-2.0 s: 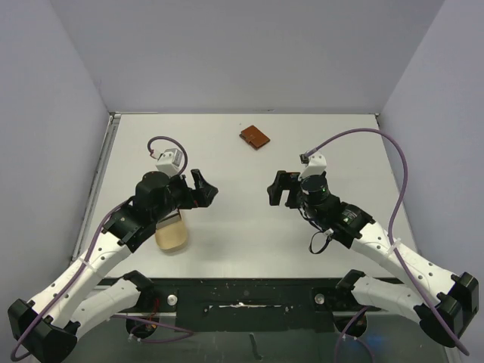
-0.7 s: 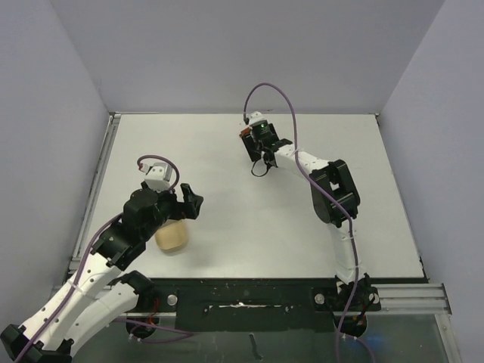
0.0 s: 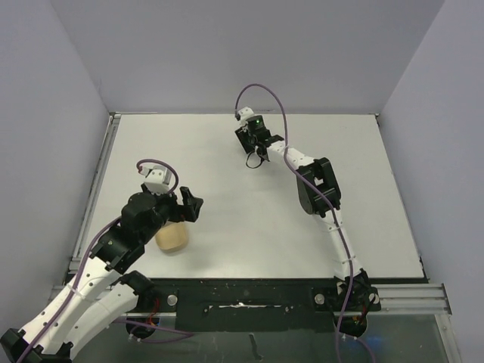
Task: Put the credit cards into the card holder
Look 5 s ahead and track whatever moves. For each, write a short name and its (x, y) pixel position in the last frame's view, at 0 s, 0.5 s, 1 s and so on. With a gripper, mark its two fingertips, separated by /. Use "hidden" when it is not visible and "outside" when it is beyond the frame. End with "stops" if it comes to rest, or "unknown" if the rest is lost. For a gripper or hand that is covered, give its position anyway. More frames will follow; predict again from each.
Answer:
brown leather card holder: hidden hidden (252, 168) (241, 196) (246, 210) (255, 219) (255, 219) (255, 219) (255, 219) (255, 225) (248, 221)
robot's left gripper: (178, 195)/(202, 199) (178, 195)/(201, 199) (174, 194)/(198, 197) (174, 194)/(197, 196) (184, 196)/(203, 198) (197, 196)/(213, 198) (194, 192)/(210, 195) (189, 194)/(209, 198) (190, 196)/(210, 200) (196, 202)/(216, 204) (212, 205)/(228, 204)
robot's right gripper: (247, 143)/(257, 137) (252, 143)/(252, 142) (258, 164)/(258, 164) (245, 199)/(245, 199) (245, 220)/(245, 220) (265, 222)/(269, 223) (254, 211)/(260, 211) (253, 216)/(260, 217) (258, 217)/(259, 217) (259, 219)/(259, 219) (254, 218)/(254, 218)

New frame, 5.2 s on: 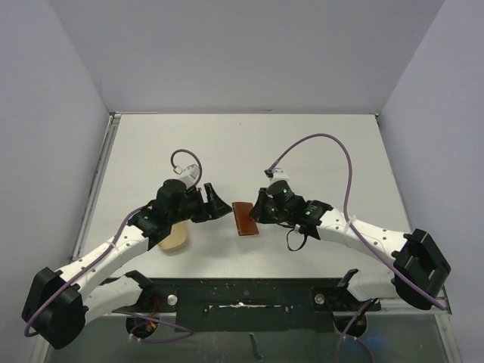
brown leather card holder: (245, 219) (241, 218) (240, 222) (243, 228) (247, 231) (242, 231) (237, 231) (237, 231) (240, 231) (243, 232) (244, 234)
robot's left gripper: (218, 211)/(231, 208) (227, 213)/(235, 211) (233, 213)/(234, 213) (233, 220)/(234, 220) (227, 215)/(237, 213) (223, 221)/(233, 219) (222, 230)/(233, 229) (225, 230)/(233, 229) (227, 230)/(230, 230) (228, 232)/(228, 232) (229, 237)/(229, 237)
robot's right gripper: (250, 214)/(250, 214) (246, 213)/(246, 213) (248, 216)/(248, 216) (258, 224)/(258, 224) (258, 223)/(258, 223) (252, 222)/(252, 222) (249, 221)/(249, 221) (255, 224)/(255, 224) (261, 230)/(261, 230) (264, 233)/(264, 233) (253, 222)/(258, 223)

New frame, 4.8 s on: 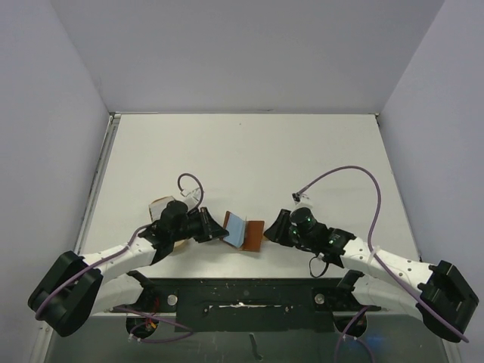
brown leather card holder: (244, 232) (244, 236) (245, 238) (246, 241) (246, 241) (246, 242) (246, 244) (247, 245) (247, 244) (249, 228) (250, 229)
robot's left gripper: (228, 233)/(228, 233) (230, 237)/(231, 237) (231, 238)/(232, 237) (231, 240)/(231, 240) (232, 240)/(232, 240) (231, 242)/(231, 242) (230, 243)/(231, 242) (230, 243)/(231, 242) (231, 242)/(231, 242) (236, 220)/(236, 220) (238, 224)/(238, 224)
robot's right gripper: (265, 234)/(269, 235) (240, 222)/(249, 223) (246, 232)/(251, 233) (250, 234)/(259, 235) (233, 229)/(246, 231) (232, 232)/(242, 234) (235, 233)/(242, 235) (236, 234)/(243, 236) (241, 236)/(249, 238) (253, 226)/(261, 229) (250, 224)/(258, 227)

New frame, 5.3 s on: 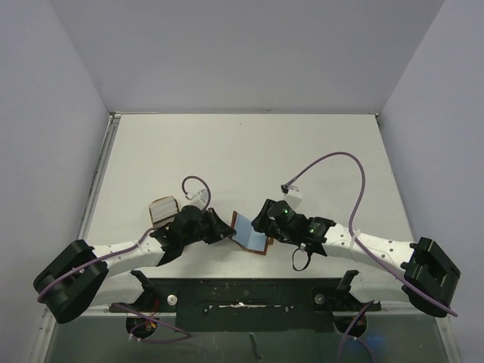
robot's left gripper: (235, 231)/(235, 231) (224, 228)/(231, 225) (192, 204)/(203, 205) (169, 192)/(181, 200) (168, 205)/(177, 216) (168, 208)/(176, 219) (168, 207)/(173, 215) (168, 207)/(173, 213) (170, 210)/(171, 212) (175, 208)/(175, 208) (182, 196)/(182, 196)
robot's right gripper: (253, 223)/(263, 226) (250, 226)/(259, 229) (239, 226)/(248, 228) (239, 231)/(248, 233) (239, 231)/(248, 233) (240, 231)/(249, 232) (241, 231)/(250, 233) (242, 232)/(251, 233) (242, 231)/(251, 233) (242, 231)/(251, 232) (245, 230)/(253, 232)

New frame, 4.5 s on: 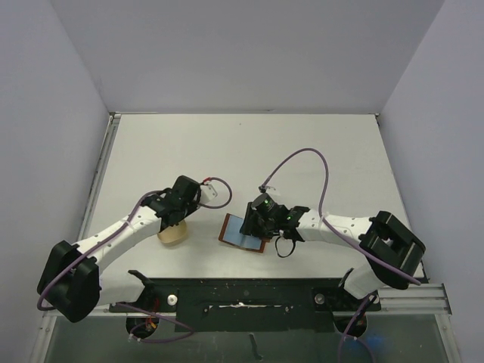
grey credit card with black stripe: hidden hidden (210, 206) (223, 222) (229, 235) (234, 234) (242, 234) (244, 236) stops
robot's left gripper: (175, 209)/(175, 209) (181, 198)/(181, 198) (206, 193)/(206, 193) (227, 220)/(227, 220) (229, 225)/(229, 225) (229, 224)/(229, 224) (241, 220)/(241, 220) (243, 228)/(243, 228) stops
robot's right gripper: (242, 231)/(250, 233) (244, 230)/(253, 232) (250, 232)/(255, 232) (253, 234)/(257, 235) (257, 234)/(261, 235) (260, 234)/(264, 234) (260, 234)/(264, 234) (260, 234)/(264, 234) (266, 236)/(270, 236) stops

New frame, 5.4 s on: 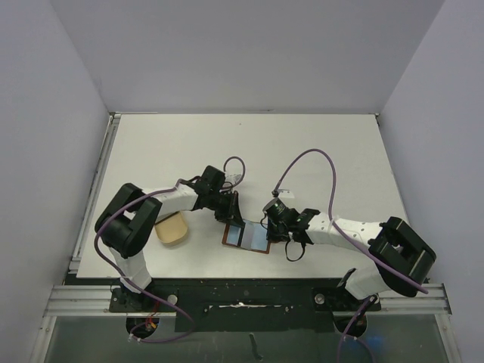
robot's right gripper: (268, 235)/(270, 235) (268, 235)/(270, 235) (268, 235)/(270, 235) (271, 232)/(273, 232) (273, 230)/(275, 230) (274, 229)/(276, 229) (268, 223)/(270, 223) (268, 230)/(270, 230) stops

